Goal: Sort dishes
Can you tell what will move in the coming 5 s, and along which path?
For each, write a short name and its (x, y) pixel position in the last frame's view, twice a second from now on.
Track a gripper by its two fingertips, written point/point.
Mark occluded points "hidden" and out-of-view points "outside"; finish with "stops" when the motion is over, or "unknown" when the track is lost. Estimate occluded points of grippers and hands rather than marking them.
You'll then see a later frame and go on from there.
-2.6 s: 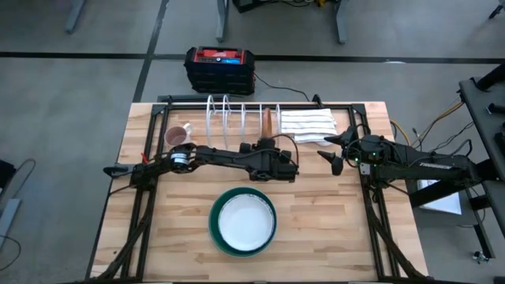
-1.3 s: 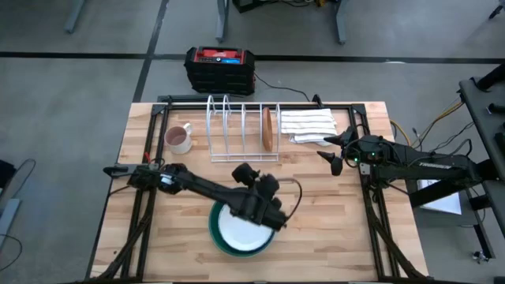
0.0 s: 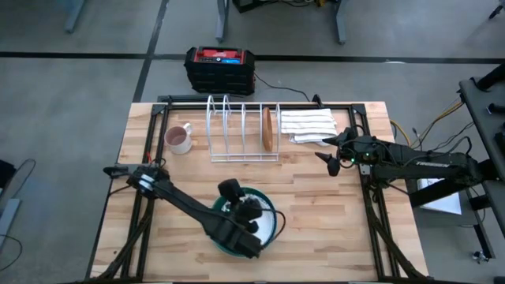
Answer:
robot's left gripper: (247, 188)/(250, 195) (228, 190)/(233, 197) (230, 200)/(237, 206) (226, 201)/(232, 205) (224, 201)/(231, 205) (228, 204)/(234, 208) (230, 203)/(231, 203) (230, 202)/(230, 202) (226, 208)/(231, 209) stops

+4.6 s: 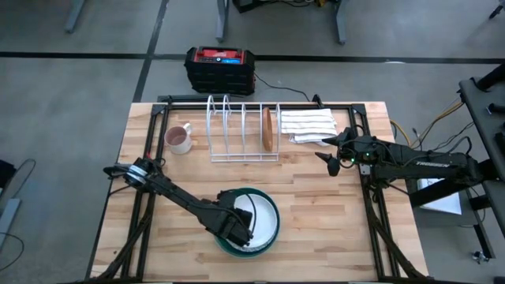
white plate: (249, 221) (249, 221) (250, 219) (251, 217) (251, 218) (252, 219) (252, 220) (255, 219) (258, 219) (255, 211) (272, 203)
robot's left gripper: (224, 206)/(235, 209) (226, 207)/(235, 209) (227, 207)/(234, 209) (228, 207)/(230, 207) (230, 197)/(231, 198) (234, 198)/(237, 199) (229, 202)/(237, 204) (233, 206)/(241, 208) (236, 207)/(237, 207) (234, 200)/(234, 200) (252, 187)/(252, 187)

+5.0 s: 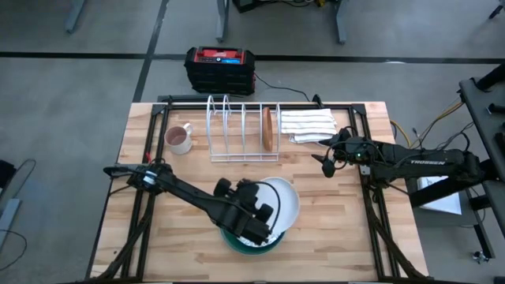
white plate: (272, 205) (276, 166) (259, 116) (247, 89) (249, 89) (252, 95) (259, 120) (268, 155) (272, 162) (274, 162) (274, 154)
robot's left gripper: (251, 189)/(251, 189) (257, 151)/(257, 151) (236, 99)/(236, 99) (225, 80)/(225, 80) (229, 80)/(229, 80) (233, 81)/(233, 81) (242, 108)/(242, 109) (253, 141)/(253, 141) (259, 149)/(259, 149) (260, 150)/(260, 150) (254, 144)/(256, 146)
robot's right gripper: (312, 155)/(318, 142) (312, 155)/(318, 142) (312, 155)/(318, 143) (310, 156)/(317, 144) (309, 157)/(316, 145) (309, 157)/(316, 145) (308, 155)/(315, 142) (315, 179)/(308, 162) (299, 168)/(298, 150) (278, 162)/(278, 151) (274, 149)/(274, 147)

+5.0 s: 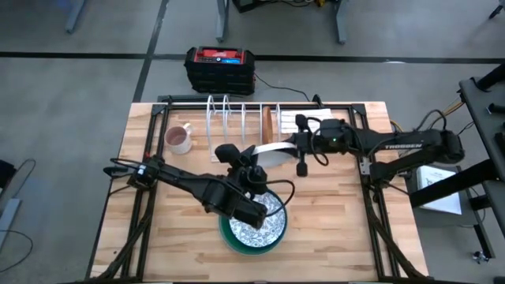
white plate: (274, 154) (279, 145) (280, 118) (273, 117) (266, 115) (262, 115) (261, 116) (256, 123) (252, 130) stops
robot's left gripper: (254, 144)/(256, 147) (251, 140)/(254, 145) (222, 118)/(226, 123) (210, 112)/(214, 118) (211, 113)/(214, 119) (211, 113)/(214, 119) (212, 115)/(216, 121) (214, 118)/(218, 124) (214, 119)/(218, 125) (215, 119)/(218, 125) (222, 146)/(224, 152)
robot's right gripper: (275, 148)/(275, 146) (288, 136)/(287, 134) (279, 116)/(279, 116) (262, 114)/(261, 114) (260, 115)/(259, 115) (258, 119)/(257, 119) (258, 121)/(256, 121) (256, 123)/(253, 122) (255, 123)/(253, 122) (252, 118)/(250, 117) (286, 92)/(286, 92)

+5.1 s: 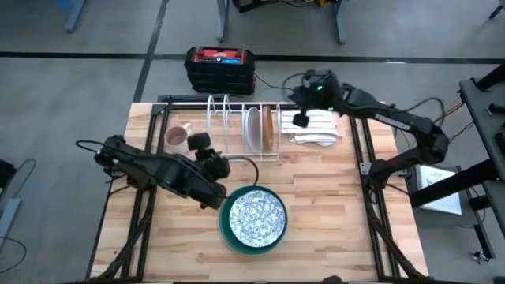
robot's left gripper: (222, 152)/(223, 157) (232, 167)/(232, 167) (250, 161)/(250, 161) (250, 148)/(250, 148) (249, 142)/(249, 142) (248, 133)/(248, 133) (247, 129)/(247, 129) (253, 128)/(253, 128) (255, 134)/(254, 138) (248, 131)/(247, 137) (251, 134)/(250, 141)
robot's right gripper: (288, 99)/(288, 99) (296, 116)/(296, 116) (297, 123)/(297, 123) stops

